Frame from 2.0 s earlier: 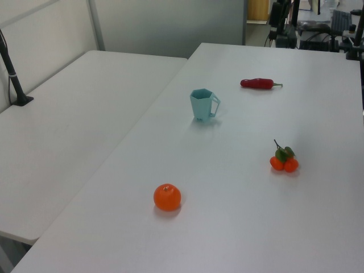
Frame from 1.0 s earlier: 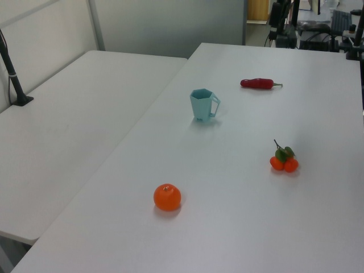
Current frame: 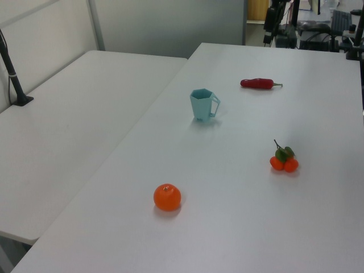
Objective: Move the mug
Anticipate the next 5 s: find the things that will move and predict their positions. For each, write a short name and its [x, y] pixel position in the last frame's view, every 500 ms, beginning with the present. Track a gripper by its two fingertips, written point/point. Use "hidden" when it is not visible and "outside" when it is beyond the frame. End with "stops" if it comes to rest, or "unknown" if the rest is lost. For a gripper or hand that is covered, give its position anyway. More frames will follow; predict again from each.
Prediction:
light blue hexagonal mug: [204, 105] [204, 105] [204, 105] [204, 105] [204, 105] [204, 105] [204, 105] [203, 105] [201, 105] [199, 104] [201, 95]
gripper: [272, 36]/[266, 43] [257, 45]/[251, 53] [243, 65]/[236, 73] [234, 80]/[227, 88] [229, 92]/[222, 100] [224, 99]/[217, 108] [218, 105]/[213, 112] [215, 106]/[211, 111] [212, 106]/[209, 110] [211, 106]/[209, 109] [210, 98]/[208, 101]

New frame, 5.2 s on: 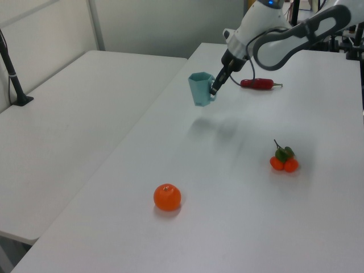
light blue hexagonal mug: [202, 89] [237, 69] [275, 82] [283, 102] [283, 111] stops
gripper: [213, 91]/[211, 94] [250, 68]/[248, 70] [288, 78]/[287, 80] [295, 99]/[295, 102] [296, 109]/[295, 112] [293, 109]/[293, 113] [299, 111]/[298, 119] [302, 101]/[301, 113] [308, 48]/[306, 57] [312, 19]/[302, 26] [296, 19]/[287, 26]

